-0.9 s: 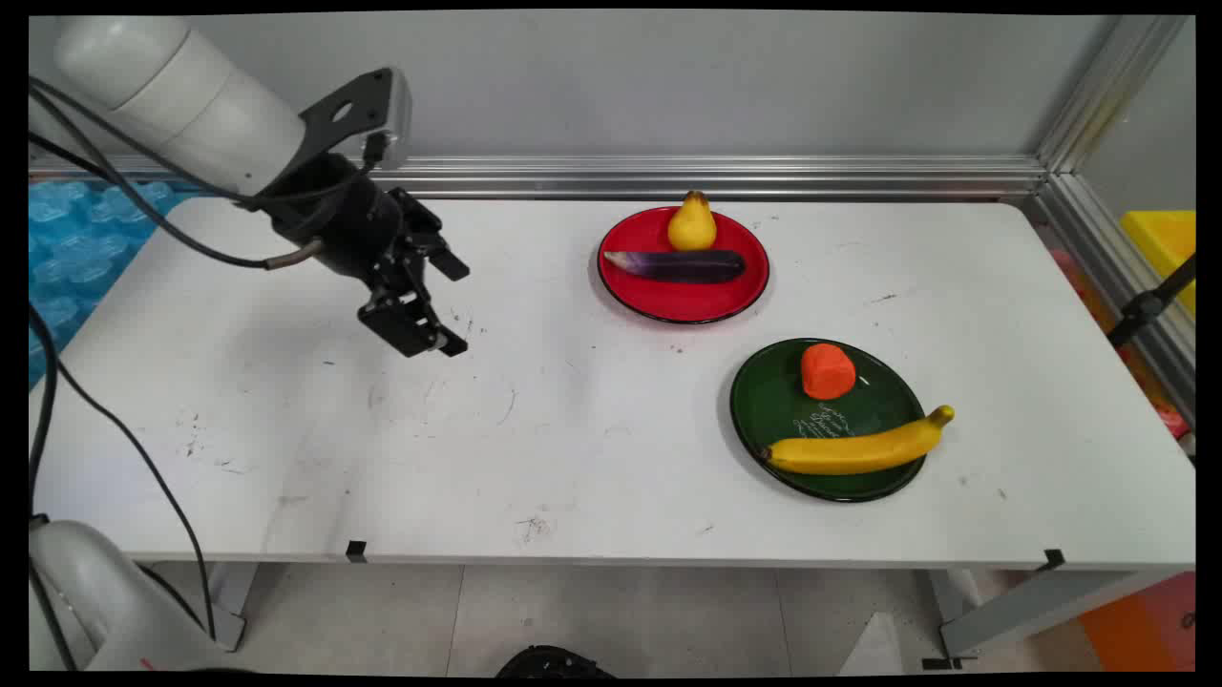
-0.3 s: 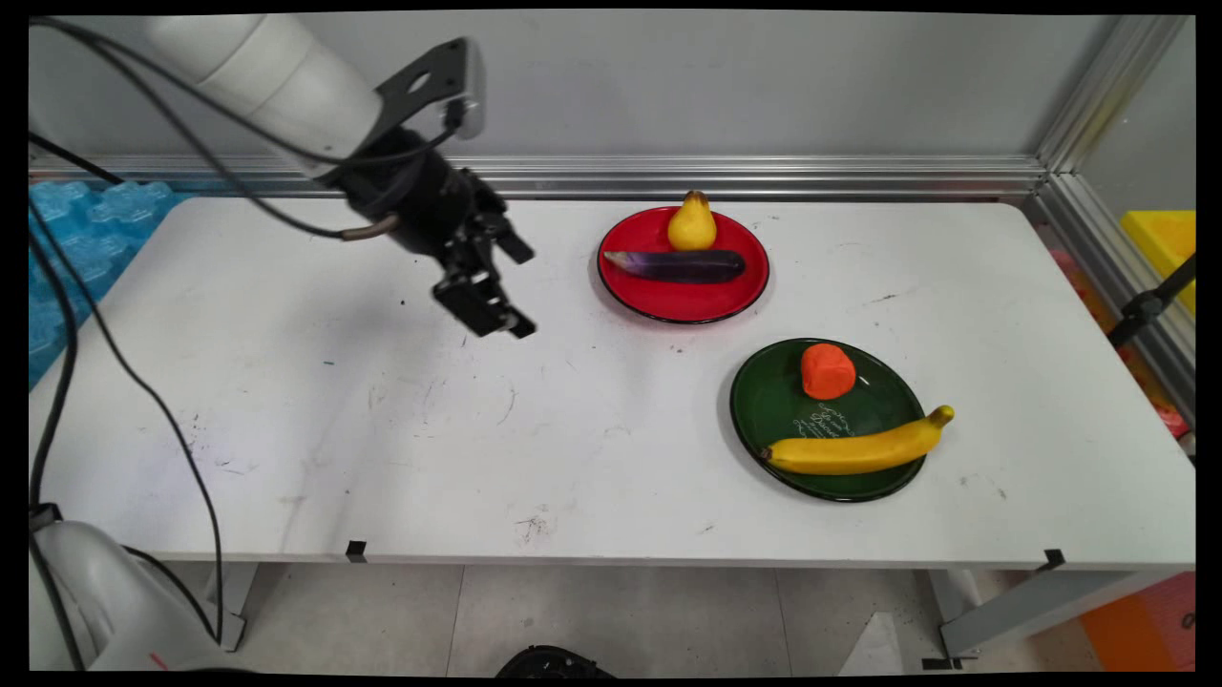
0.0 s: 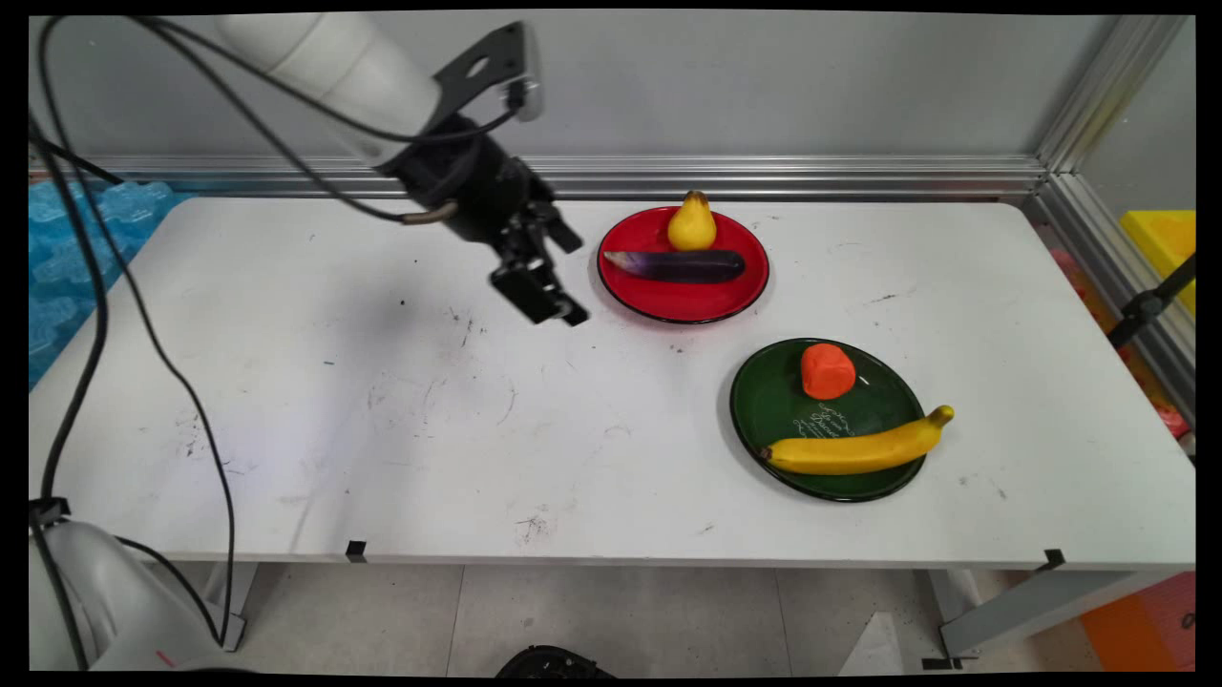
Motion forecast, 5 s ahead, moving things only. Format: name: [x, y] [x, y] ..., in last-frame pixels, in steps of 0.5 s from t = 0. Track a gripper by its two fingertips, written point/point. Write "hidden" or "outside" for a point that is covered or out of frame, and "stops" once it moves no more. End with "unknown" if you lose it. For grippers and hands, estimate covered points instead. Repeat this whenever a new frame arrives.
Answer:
orange toy fruit: [827, 370] [827, 370] [827, 370] [827, 370] [827, 370] [827, 370] [828, 374] [830, 377] [826, 365] [781, 343] [710, 321]
black two-finger gripper: [580, 317]/[577, 244] [666, 315]/[656, 243] [745, 321]/[737, 263] [779, 350]/[771, 290] [811, 379]/[802, 316] [822, 393]/[815, 336] [830, 395]/[825, 350] [834, 396]/[830, 359] [828, 384]/[825, 348] [784, 362]/[780, 325] [716, 340]/[712, 300]

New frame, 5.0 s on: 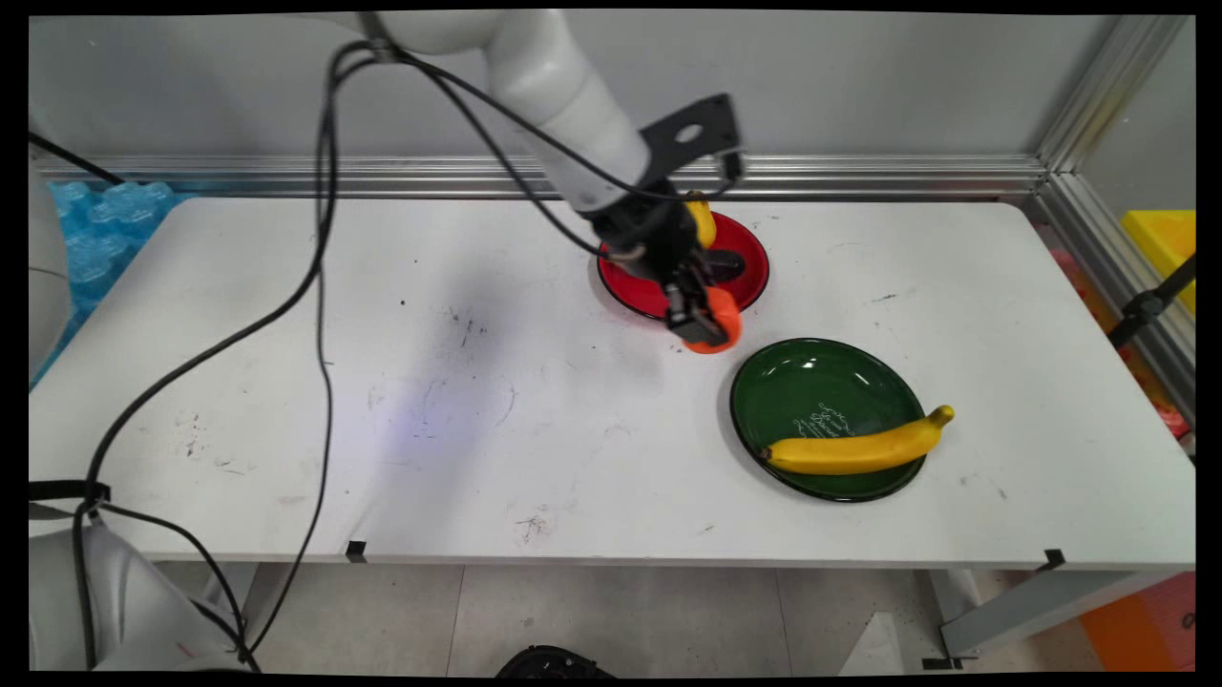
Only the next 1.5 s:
orange toy fruit: [710, 321] [681, 334] [656, 348] [663, 370]
black two-finger gripper: [716, 340]/[712, 300] [685, 353]/[684, 315] [660, 367]/[660, 331] [666, 389]/[667, 351]

